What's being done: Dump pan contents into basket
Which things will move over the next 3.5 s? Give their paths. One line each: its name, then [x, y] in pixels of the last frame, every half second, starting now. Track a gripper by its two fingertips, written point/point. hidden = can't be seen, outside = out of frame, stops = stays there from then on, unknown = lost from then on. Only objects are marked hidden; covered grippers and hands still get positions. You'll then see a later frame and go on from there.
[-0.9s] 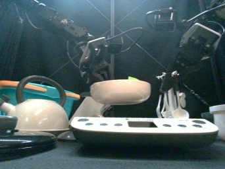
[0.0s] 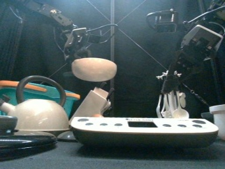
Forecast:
cream toy pan: [94, 70] [72, 55] [53, 72] [53, 78] [55, 70] [54, 66] [51, 66] [51, 67]
green toy pea pod: hidden hidden [60, 66] [57, 73] [57, 66] [54, 62] [50, 65] [49, 66]
green leafy toy vegetable: hidden hidden [52, 68] [51, 75] [54, 68] [47, 71] hidden hidden
orange toy vegetable: hidden hidden hidden [52, 78] [52, 72] [51, 70] [51, 72] [51, 73]
red-orange toy food: hidden hidden [45, 71] [46, 79] [47, 74] [46, 71] [43, 72] [42, 73]
robot's left gripper: [90, 77]/[93, 72] [67, 63]/[70, 58] [44, 76]/[49, 73] [44, 79]/[48, 78] [50, 69]/[52, 69] [46, 59]/[49, 61] [44, 59]/[47, 62] [44, 58]/[47, 62]
robot's right gripper: [165, 86]/[164, 89] [165, 86]/[163, 89] [163, 86]/[161, 88] [163, 89]/[162, 90] [164, 92]/[162, 93] stops

